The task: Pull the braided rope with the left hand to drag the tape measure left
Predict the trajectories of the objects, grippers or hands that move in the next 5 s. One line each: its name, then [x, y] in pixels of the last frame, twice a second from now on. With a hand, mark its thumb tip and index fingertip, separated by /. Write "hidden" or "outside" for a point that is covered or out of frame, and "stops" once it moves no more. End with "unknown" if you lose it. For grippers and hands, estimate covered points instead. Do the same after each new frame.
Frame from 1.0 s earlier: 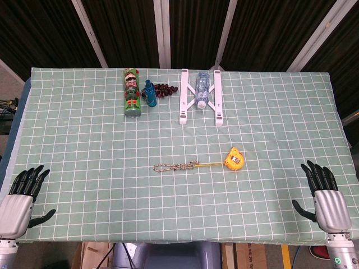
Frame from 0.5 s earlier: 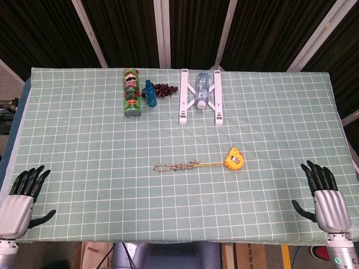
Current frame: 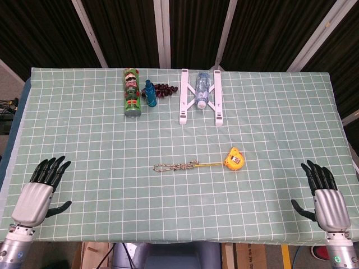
yellow tape measure: [233, 160] [233, 160] [233, 160] [233, 160] [233, 160] [233, 160] [233, 160] [233, 160] [230, 160] [211, 161] [163, 162]
braided rope: [177, 166] [177, 166] [177, 166] [177, 166] [177, 166] [177, 166] [177, 166] [177, 167] [175, 166] [157, 158] [108, 151]
left robot hand: [71, 202]/[71, 162] [105, 172]/[111, 144] [144, 169]/[149, 152] [155, 170]/[158, 159] [161, 172]/[163, 164] [163, 173]/[165, 167] [164, 172]/[165, 168] [164, 172]/[165, 169] [160, 169]/[162, 167] [140, 158]/[141, 156] [91, 150]/[92, 147]

